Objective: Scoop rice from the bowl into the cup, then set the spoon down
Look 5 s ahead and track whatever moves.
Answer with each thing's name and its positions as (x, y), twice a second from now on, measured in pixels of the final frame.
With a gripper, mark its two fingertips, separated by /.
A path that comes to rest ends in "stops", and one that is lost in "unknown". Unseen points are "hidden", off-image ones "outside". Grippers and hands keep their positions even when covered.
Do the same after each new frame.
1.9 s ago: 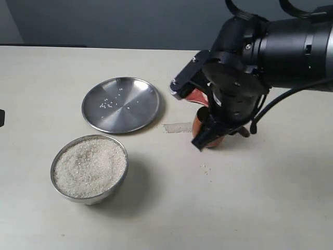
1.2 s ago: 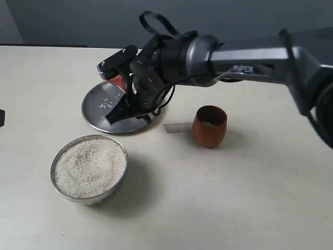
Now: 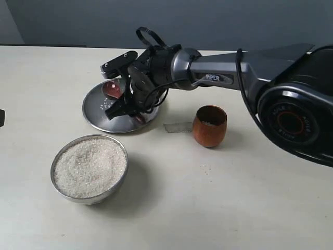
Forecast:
robot's right gripper: (130, 111)/(142, 105) (153, 73)/(157, 70) (221, 71)/(222, 71) (305, 99)/(306, 99) (313, 98)/(313, 98) outside outside outside outside outside outside

